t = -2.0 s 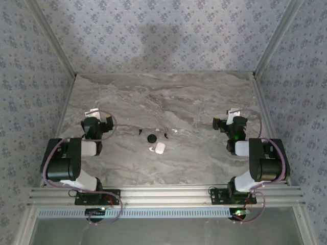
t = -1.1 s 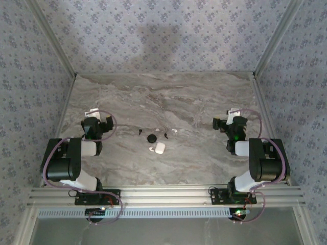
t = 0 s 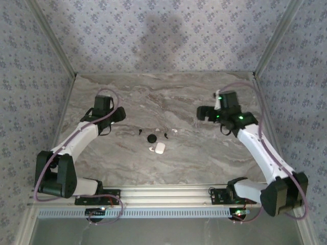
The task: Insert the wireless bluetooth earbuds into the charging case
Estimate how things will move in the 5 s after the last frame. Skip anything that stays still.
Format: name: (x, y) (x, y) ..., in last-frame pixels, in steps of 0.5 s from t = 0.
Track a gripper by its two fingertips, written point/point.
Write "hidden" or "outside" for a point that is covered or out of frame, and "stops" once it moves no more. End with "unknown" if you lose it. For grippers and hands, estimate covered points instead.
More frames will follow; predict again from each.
white charging case: (160, 148) (160, 148) (160, 148) (160, 148) (161, 149) (166, 146) (178, 120) (175, 113) (171, 114) (168, 115) (168, 120)
robot's left gripper: (110, 116)/(122, 112) (116, 131)/(127, 126) (112, 133)/(122, 126) (112, 133)/(122, 127) (112, 134)/(122, 128) (116, 129)/(125, 125) (143, 111)/(151, 115) (164, 112)/(170, 120) (168, 111)/(173, 118) (169, 112)/(172, 116) (166, 113)/(168, 117)
robot's right gripper: (201, 112)/(219, 113) (174, 136)/(187, 139) (158, 140)/(169, 142) (157, 147)/(168, 148) (158, 149)/(168, 150) (163, 144)/(171, 146) (176, 116)/(181, 120) (174, 108)/(178, 113) (167, 112)/(171, 116) (168, 111)/(172, 116) (185, 114)/(193, 113)

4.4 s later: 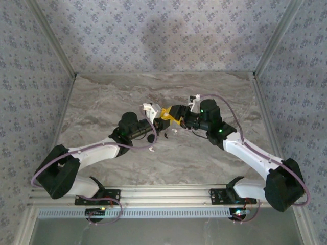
white charging case: (168, 114) (168, 119) (168, 124) (169, 129) (170, 131) (169, 131) (174, 126) stops
robot's left gripper: (169, 112)/(172, 116) (166, 112)/(168, 115) (168, 121)/(169, 124) (170, 129)/(170, 133) (170, 130)/(170, 134) (170, 130)/(170, 135) (170, 125)/(169, 135) (171, 125)/(170, 132) (170, 127)/(170, 130) stops
robot's right gripper: (167, 111)/(171, 116) (183, 113)/(190, 114) (188, 124)/(191, 116) (181, 132)/(181, 124) (175, 136)/(174, 128) (174, 134)/(173, 130) (179, 128)/(179, 125) (178, 127)/(178, 125) (178, 128)/(177, 125) (176, 131)/(175, 123) (173, 128)/(174, 120)

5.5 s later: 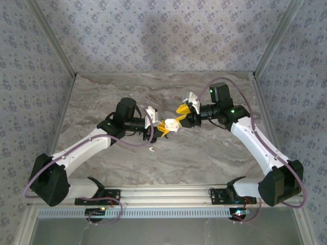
white charging case: (172, 125) (165, 120) (151, 113) (143, 112) (136, 111) (136, 112) (136, 112) (137, 113) (139, 114) (143, 114) (146, 114)
white earbud: (175, 131) (175, 131) (175, 131) (175, 131) (175, 131) (175, 131) (176, 131) (178, 133) (180, 136) hidden hidden
robot's left gripper: (168, 128)/(168, 130) (162, 124)/(163, 126) (149, 117)/(151, 119) (140, 118)/(142, 119) (135, 117)/(137, 117) (135, 117)/(137, 118) (136, 118)/(138, 118) (136, 119)/(138, 120) (138, 120)/(140, 121) (149, 121)/(150, 122) (144, 119)/(146, 120)
robot's right gripper: (175, 120)/(177, 112) (179, 113)/(183, 107) (188, 122)/(196, 122) (181, 128)/(189, 127) (175, 128)/(183, 128) (173, 131)/(181, 131) (174, 130)/(179, 131) (175, 130)/(180, 130) (179, 138)/(183, 137) (184, 136)/(188, 133) (184, 145)/(185, 141)

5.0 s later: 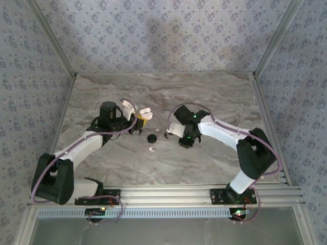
white charging case: (146, 114) (146, 114) (146, 114) (146, 114) (146, 114) (146, 114) (146, 114) (145, 114) (147, 115) (151, 116) (161, 117)
robot's left gripper: (144, 119)/(146, 120) (144, 119)/(145, 120) (144, 119)/(145, 120) (144, 119)/(145, 120) (144, 119)/(145, 120) (144, 119)/(146, 120) (144, 119)/(145, 120) (143, 119)/(145, 121) (143, 119)/(145, 121) (148, 122)/(150, 123) (160, 124)/(161, 125)
robot's right gripper: (184, 145)/(185, 141) (182, 153)/(182, 149) (183, 156)/(181, 151) (177, 150)/(179, 141) (176, 146)/(185, 148) (178, 149)/(185, 152) (179, 150)/(185, 152) (179, 151)/(185, 153) (181, 153)/(185, 154) (183, 147)/(186, 148) (184, 121)/(188, 121)

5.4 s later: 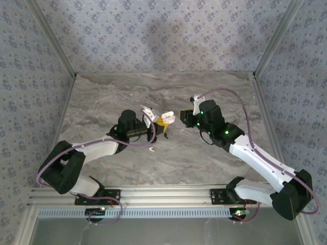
robot's right gripper: (181, 112)/(185, 111) (175, 110)/(179, 109) (174, 110)/(177, 109) (174, 110)/(178, 109) (173, 111)/(178, 109) (171, 109)/(181, 106) (180, 104)/(185, 105) (179, 107)/(182, 108) (178, 109)/(180, 110) (176, 110)/(178, 111) (174, 111)/(176, 112)

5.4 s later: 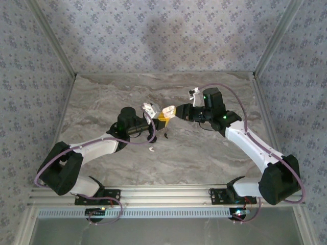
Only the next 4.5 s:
white charging case: (169, 112) (169, 113) (169, 113) (168, 113) (163, 111) (148, 108) (134, 106) (130, 110) (121, 111) (118, 112)
white earbud: (172, 113) (171, 113) (171, 114) (171, 113) (166, 112) (150, 108) (136, 106) (132, 110) (124, 111) (120, 112)
robot's left gripper: (167, 117)/(168, 119) (167, 117)/(168, 119) (167, 117)/(168, 119) (167, 118)/(168, 120) (162, 116)/(164, 118) (146, 112)/(148, 113) (134, 111)/(136, 112) (130, 116)/(132, 117) (120, 118)/(122, 118) (118, 118)/(120, 118)
robot's right gripper: (174, 112)/(176, 113) (175, 113)/(179, 114) (174, 112)/(180, 112) (176, 113)/(182, 114) (178, 118)/(184, 119) (172, 122)/(178, 123) (167, 128)/(173, 128) (160, 131)/(167, 131) (150, 142)/(157, 140) (148, 147)/(154, 145)

